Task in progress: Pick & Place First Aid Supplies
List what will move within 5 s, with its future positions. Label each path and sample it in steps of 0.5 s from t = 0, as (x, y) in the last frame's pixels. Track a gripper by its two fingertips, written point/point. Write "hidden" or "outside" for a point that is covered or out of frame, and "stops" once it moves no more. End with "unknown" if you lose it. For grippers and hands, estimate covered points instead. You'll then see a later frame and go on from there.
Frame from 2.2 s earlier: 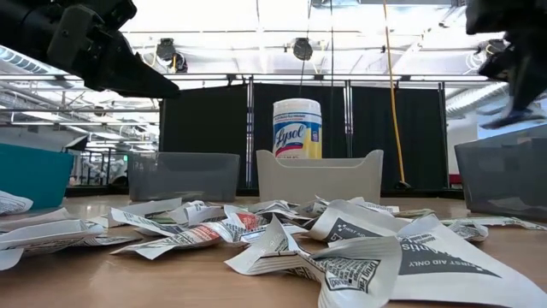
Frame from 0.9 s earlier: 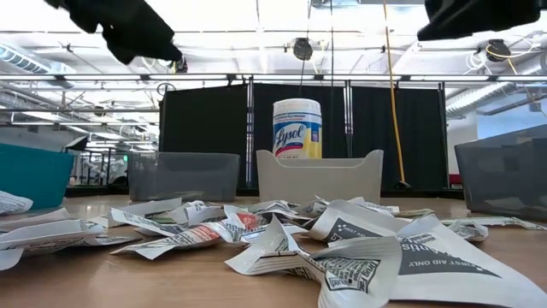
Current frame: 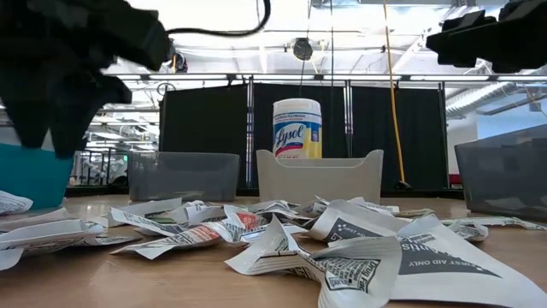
crumpled white printed packet: (9, 203) (9, 203) (9, 203) (8, 203) (8, 203) (8, 203) (87, 180) (166, 158) (244, 135) (282, 160) (319, 185)
robot's left gripper: (60, 159)/(27, 152) (16, 169)/outside (14, 186)/outside (5, 188)/outside (14, 189)/outside (9, 193)/outside outside (3, 195)/(1, 195) (265, 130)/(265, 130) (336, 103)/(334, 98) (295, 116)/(291, 113)
robot's right gripper: (445, 48)/(427, 50) (446, 48)/(427, 50) (446, 49)/(427, 52) (446, 49)/(427, 52) (446, 49)/(427, 52) (446, 49)/(427, 52) (446, 50)/(428, 53) (447, 50)/(428, 54) (447, 51)/(428, 54) (448, 58)/(429, 63) (437, 56)/(414, 63)

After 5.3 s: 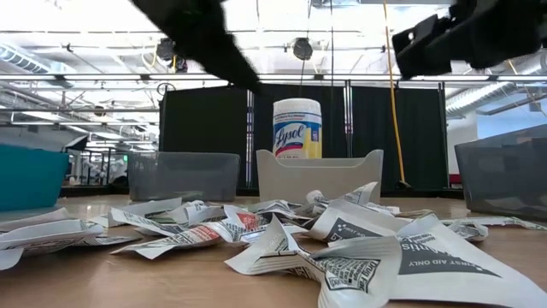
crumpled white printed packet: (342, 199) (342, 199) (342, 199) (338, 197) (334, 200) (331, 196) (327, 190) (359, 161) (391, 131) (423, 102) hidden
square white wipe packet: (369, 210) (369, 210) (369, 210) (367, 208) (367, 208) (365, 209) (362, 210) (360, 208) (358, 207) stops
robot's left gripper: (259, 87)/(256, 82) (200, 43)/(192, 31) (180, 19)/(168, 7) (180, 18)/(168, 6) (180, 23)/(166, 11) (179, 23)/(166, 11) (179, 25)/(166, 13) stops
robot's right gripper: (417, 67)/(394, 75) (373, 132)/(349, 136) (352, 191)/(334, 189) (364, 206)/(335, 196) (352, 213)/(331, 201) (348, 212)/(338, 206) (343, 209)/(342, 209) (341, 195)/(341, 195) (362, 132)/(362, 132) (448, 115)/(448, 115) (535, 116)/(535, 116)

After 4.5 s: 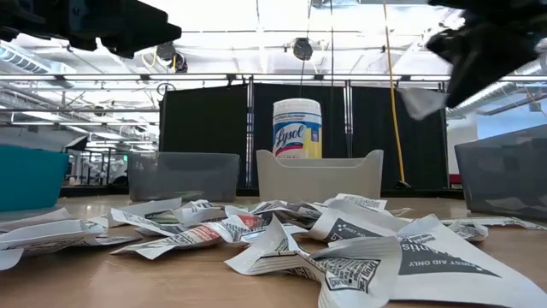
robot's left gripper: (179, 29)/(166, 16) (179, 29)/(166, 16) (179, 30)/(165, 15) (179, 31)/(165, 16) (185, 40)/(176, 23) (199, 71)/(192, 52) (186, 113)/(185, 96) (185, 110)/(174, 83) (100, 157)/(91, 134) (144, 156)/(137, 141) (160, 191)/(153, 185)
robot's right gripper: (448, 115)/(448, 115) (535, 116)/(535, 116) outside outside (506, 114)/(496, 110) (434, 43)/(431, 38) (438, 81)/(434, 72) (438, 73)/(434, 66) stops

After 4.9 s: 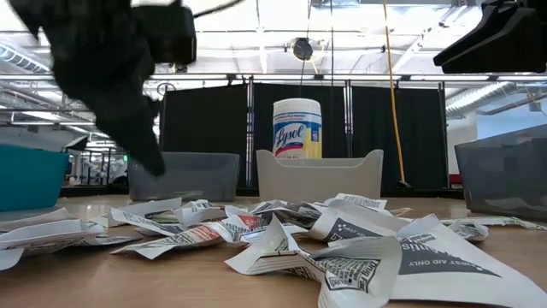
long white wrapped bandage: (144, 211) (138, 210) (131, 211) (128, 212) (128, 212) (127, 213) (125, 213) (136, 205) (175, 185) (231, 163) (288, 141)
robot's left gripper: (163, 176)/(157, 164) (155, 212)/(148, 216) (148, 202)/(142, 204) (138, 205)/(127, 208) (135, 206)/(128, 208) (135, 206)/(126, 208) (128, 213)/(119, 217) (133, 213)/(132, 213) (200, 156)/(200, 156) (269, 131)/(269, 131) (293, 132)/(293, 132)

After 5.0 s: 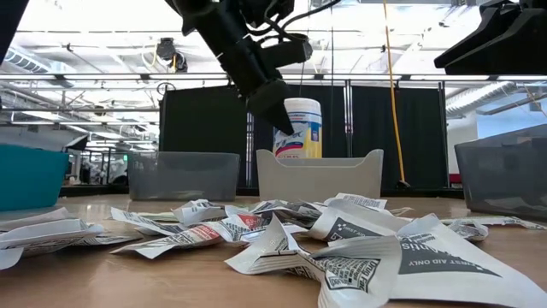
robot's left gripper: (293, 132)/(293, 132) (286, 122)/(293, 130) (228, 48)/(231, 49) (169, 43)/(165, 37) (146, 59)/(137, 53) stops
robot's right gripper: (444, 78)/(435, 72) (444, 78)/(435, 72) (432, 67)/(419, 66) (374, 37)/(361, 45) (345, 136)/(329, 136) (356, 177)/(350, 182) (357, 206)/(353, 209) (349, 200)/(346, 206) (360, 211)/(356, 215) (367, 214)/(363, 217) (367, 218)/(367, 218)

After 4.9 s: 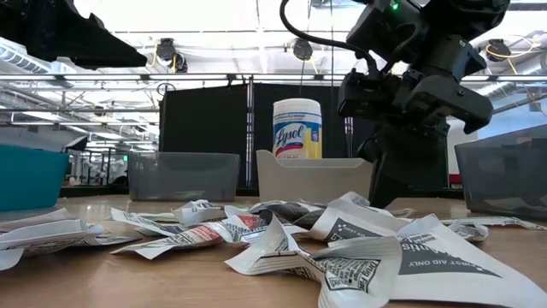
square white wipe packet: (361, 208) (350, 184) (340, 160) (382, 142) (424, 124) (466, 106) (501, 108) (530, 109) hidden hidden hidden
robot's right gripper: (369, 218)/(369, 218) (367, 218)/(367, 218) (355, 161)/(355, 161) (361, 130)/(361, 130) (398, 132)/(398, 132) (487, 107)/(487, 107) outside outside outside outside (534, 145)/(527, 147)

